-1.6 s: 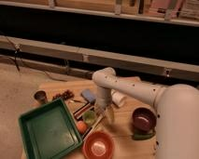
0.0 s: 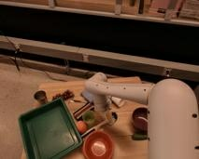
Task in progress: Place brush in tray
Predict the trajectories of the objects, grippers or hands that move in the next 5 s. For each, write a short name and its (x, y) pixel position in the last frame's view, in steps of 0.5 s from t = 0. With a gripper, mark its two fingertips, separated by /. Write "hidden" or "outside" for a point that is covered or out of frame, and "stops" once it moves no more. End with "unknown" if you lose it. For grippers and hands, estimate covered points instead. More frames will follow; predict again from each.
white brush with black bristles: (100, 125) (100, 125) (100, 125) (100, 125) (100, 124) (101, 125) (102, 126) (104, 122) (107, 117) (104, 116) (100, 116)
robot's right gripper: (107, 121)/(106, 120) (110, 123)/(106, 120) (114, 125)/(104, 117) (114, 126)/(103, 116) (117, 127)/(102, 116) (116, 126)/(106, 119) (112, 123)/(110, 121) (113, 118)/(112, 117) (117, 111)/(116, 110) (120, 105)/(119, 104) (117, 101)/(117, 100)

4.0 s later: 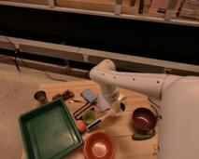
white brush with black bristles: (107, 117) (104, 116) (100, 116) (97, 115) (94, 115) (91, 114) (88, 114) (85, 113) (82, 113) (79, 113) (77, 114)
robot's right gripper: (117, 111)/(116, 110) (120, 105)/(119, 104) (117, 101)/(117, 100) (111, 101)/(110, 100) (106, 100)/(105, 99) (101, 100)/(100, 99) (98, 101)/(97, 100) (94, 101)/(93, 101) (93, 102)/(92, 101) (90, 104)/(89, 103) (86, 106)/(85, 105)

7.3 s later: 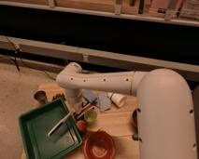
white brush with black bristles: (65, 120) (61, 118) (58, 117) (57, 109) (56, 101) (53, 103) (49, 108) (46, 113) (42, 117) (40, 118) (30, 115)
robot's right gripper: (77, 109)/(75, 109) (74, 109)/(72, 109) (71, 109)/(70, 109) (70, 107)/(69, 106) (60, 94)/(59, 94) (52, 93)/(50, 93) (44, 104)/(37, 103) (44, 105)/(43, 105) (44, 107)/(43, 107) (43, 109)/(40, 108) (38, 105)/(19, 104)

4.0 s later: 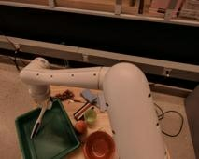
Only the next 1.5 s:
white brush with black bristles: (42, 117) (40, 118) (30, 115) (29, 123)
robot's right gripper: (44, 107)/(43, 107) (43, 109)/(40, 108) (38, 105)/(19, 104) (30, 106)/(16, 105)

